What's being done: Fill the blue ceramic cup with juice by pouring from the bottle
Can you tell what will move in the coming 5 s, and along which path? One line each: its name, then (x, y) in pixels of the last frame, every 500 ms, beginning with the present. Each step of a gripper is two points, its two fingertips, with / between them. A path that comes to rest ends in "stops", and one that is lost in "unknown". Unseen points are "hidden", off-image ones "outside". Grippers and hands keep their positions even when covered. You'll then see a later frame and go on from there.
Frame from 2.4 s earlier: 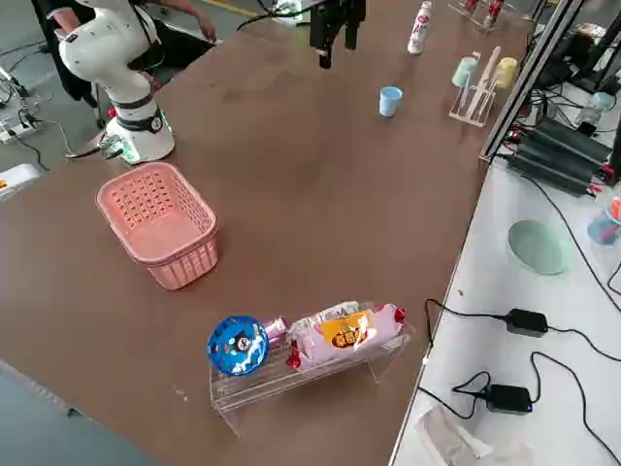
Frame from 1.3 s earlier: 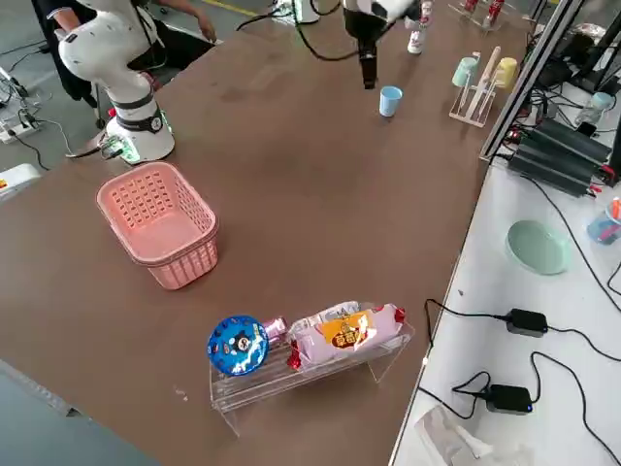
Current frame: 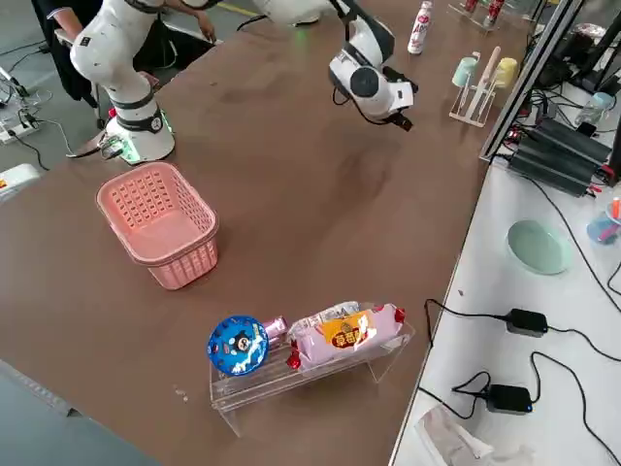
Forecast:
left gripper: (409, 128)/(416, 89) (399, 129)/(405, 95) (396, 128)/(400, 96) (398, 125)/(399, 94) (399, 123)/(399, 93) (397, 121)/(397, 94) stops
right gripper: outside outside outside outside (416, 19)/(439, 28) (414, 21)/(437, 30) (411, 23)/(435, 32) (410, 25)/(433, 33) (414, 25)/(435, 33) (419, 24)/(438, 32) (421, 31)/(440, 39)

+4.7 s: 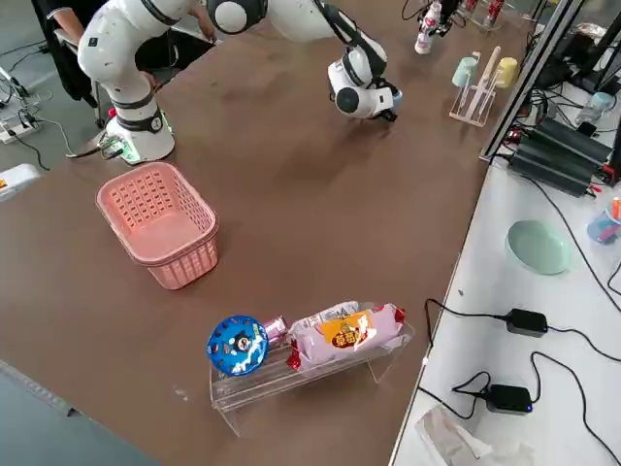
white and pink juice bottle: (428, 28) (429, 39) (427, 47) (421, 52) (415, 57) (413, 58) (410, 58) (410, 58) (410, 59) (408, 61) (405, 63)
right gripper: (420, 24)/(439, 32) (422, 36)/(441, 43) (419, 44)/(438, 51) (413, 50)/(432, 57) (407, 56)/(426, 63) (403, 57)/(423, 64) (401, 57)/(421, 63) (401, 57)/(421, 63) (400, 57)/(421, 63) (398, 58)/(418, 65) (395, 59)/(416, 67)

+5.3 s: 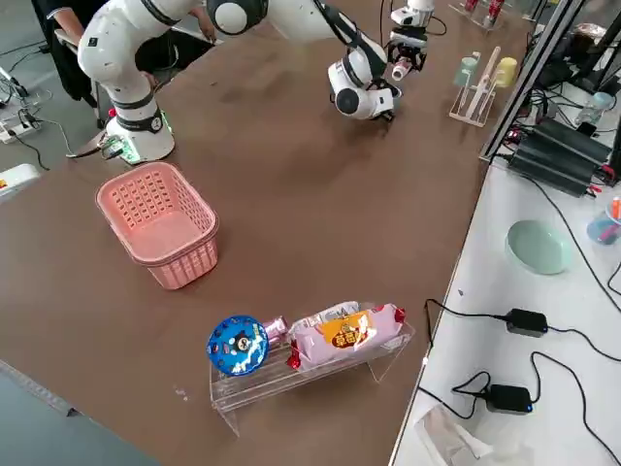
white and pink juice bottle: (404, 64) (404, 64) (404, 65) (403, 66) (403, 67) (403, 68) (402, 69) (404, 68) (410, 63) (417, 57) (423, 46)
right gripper: (394, 60)/(414, 68) (394, 61)/(414, 68) (393, 61)/(414, 68) (393, 62)/(414, 68) (392, 62)/(414, 69) (392, 63)/(413, 70) (392, 65)/(413, 72) (394, 64)/(415, 71) (400, 60)/(421, 66) (406, 56)/(427, 61) (413, 44)/(434, 49)

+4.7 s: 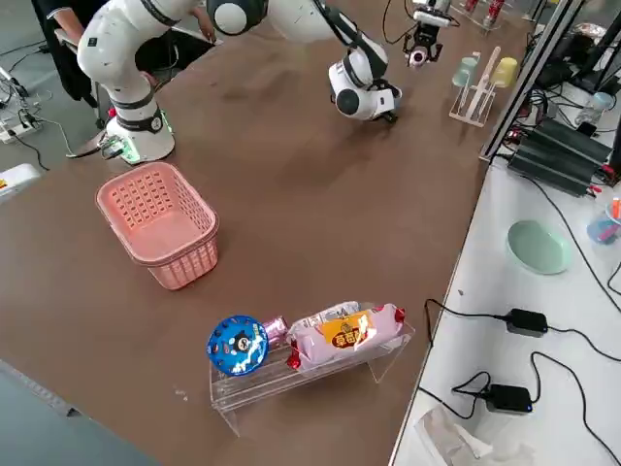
white and pink juice bottle: (419, 55) (425, 40) (427, 27) (424, 21) (420, 14) (419, 15) (419, 18) (418, 21) hidden hidden hidden
left gripper: (396, 120)/(396, 96) (398, 121)/(398, 94) (399, 121)/(399, 92) (399, 120)/(399, 91) (398, 120)/(398, 90) (401, 121)/(405, 88) (405, 122)/(413, 85) (410, 124)/(421, 83) (414, 123)/(425, 84) (418, 122)/(427, 85) (401, 115)/(411, 85)
right gripper: (408, 54)/(430, 59) (416, 37)/(437, 43) (420, 24)/(439, 30) (416, 17)/(435, 23) (412, 10)/(432, 16) (411, 11)/(431, 17) (410, 14)/(431, 20) stops

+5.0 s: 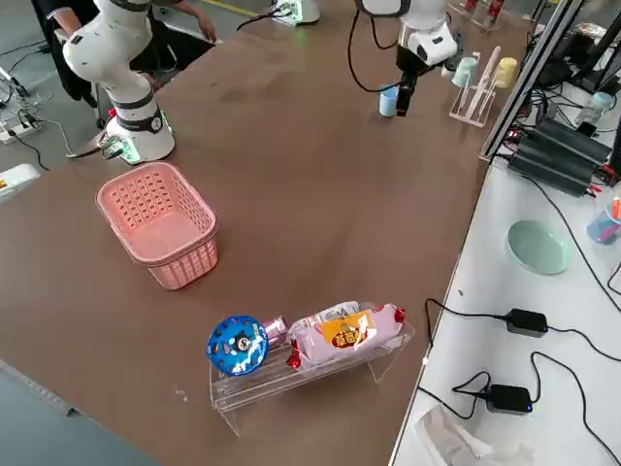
left gripper: (401, 115)/(411, 85) (377, 119)/(393, 92) (340, 101)/(364, 77) (318, 85)/(344, 63) (312, 79)/(337, 58) (310, 72)/(335, 51) (308, 65)/(333, 45) stops
right gripper: (409, 18)/(430, 25) (408, 18)/(431, 25) (407, 14)/(432, 21) (409, 7)/(434, 13) (412, 1)/(437, 7) outside outside outside outside outside outside

